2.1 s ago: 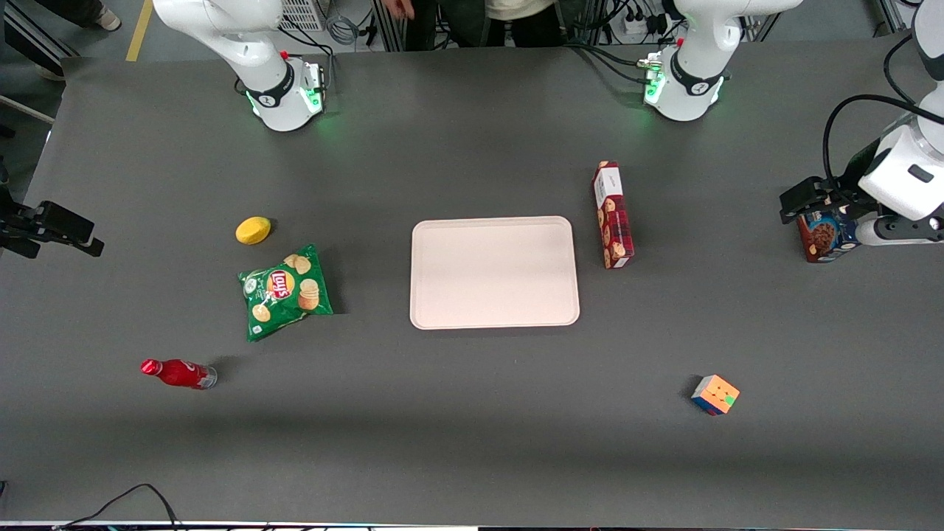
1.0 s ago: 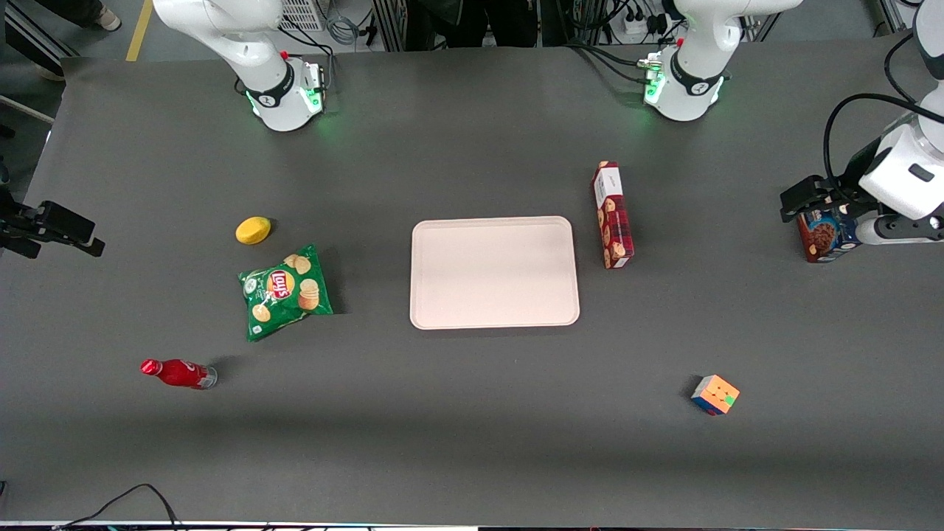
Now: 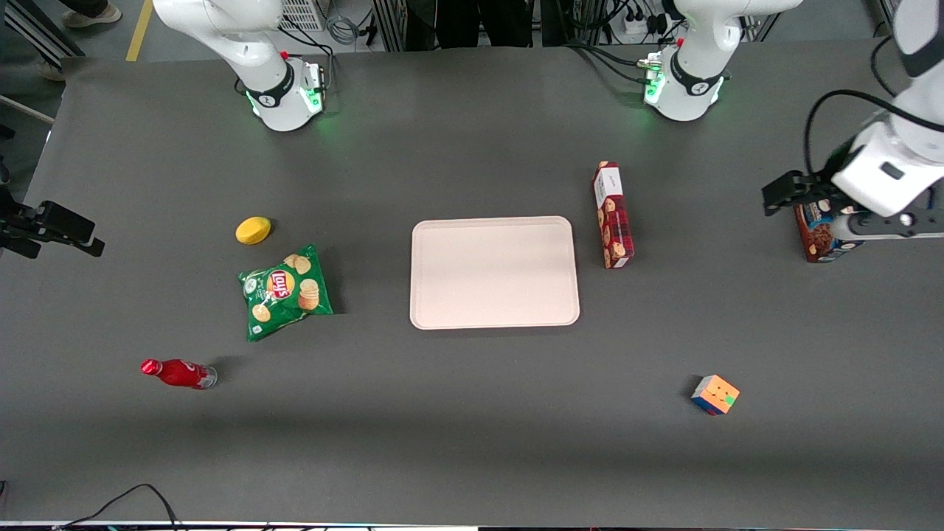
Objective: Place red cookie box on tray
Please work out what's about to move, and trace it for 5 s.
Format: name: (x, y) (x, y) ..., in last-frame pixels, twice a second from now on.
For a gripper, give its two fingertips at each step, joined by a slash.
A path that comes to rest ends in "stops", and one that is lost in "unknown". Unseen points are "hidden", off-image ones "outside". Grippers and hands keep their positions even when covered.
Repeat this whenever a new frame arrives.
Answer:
gripper: (766, 210)/(826, 207) (698, 200)/(753, 196) (659, 201)/(708, 195) (642, 203)/(687, 199) (614, 201)/(656, 197) (601, 208)/(640, 206) (593, 214)/(631, 213) (588, 213)/(625, 212) (589, 215)/(618, 214) (598, 216)/(608, 215) (610, 216)/(621, 215)

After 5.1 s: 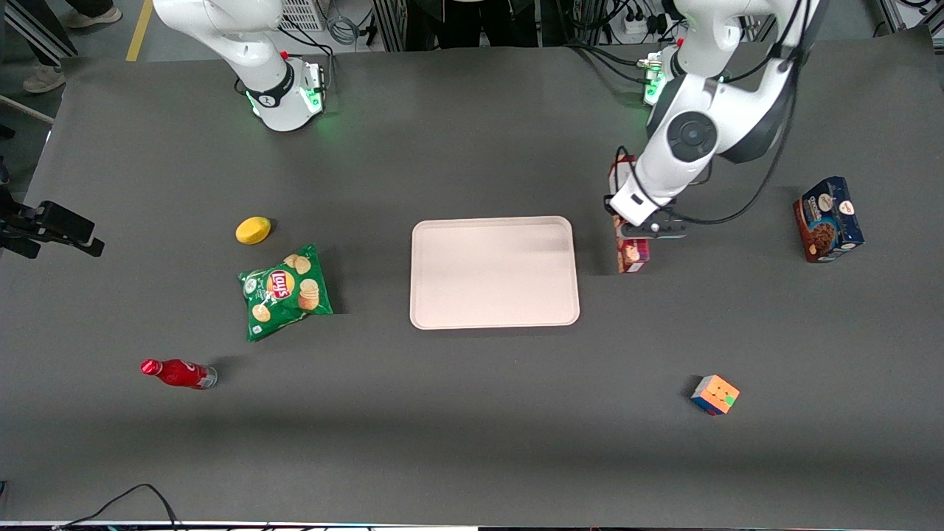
red cookie box: (628, 214) (644, 205) (646, 196) (581, 203) (562, 245) (548, 262) stops
gripper: (620, 215)/(632, 214) (663, 203)/(677, 202) (638, 199)/(652, 198) (569, 199)/(581, 199) (556, 245)/(567, 244) (540, 262)/(551, 261) (539, 267)/(550, 266) (540, 267)/(552, 266) (530, 267)/(564, 264) (534, 274)/(574, 269) (556, 225)/(608, 217)

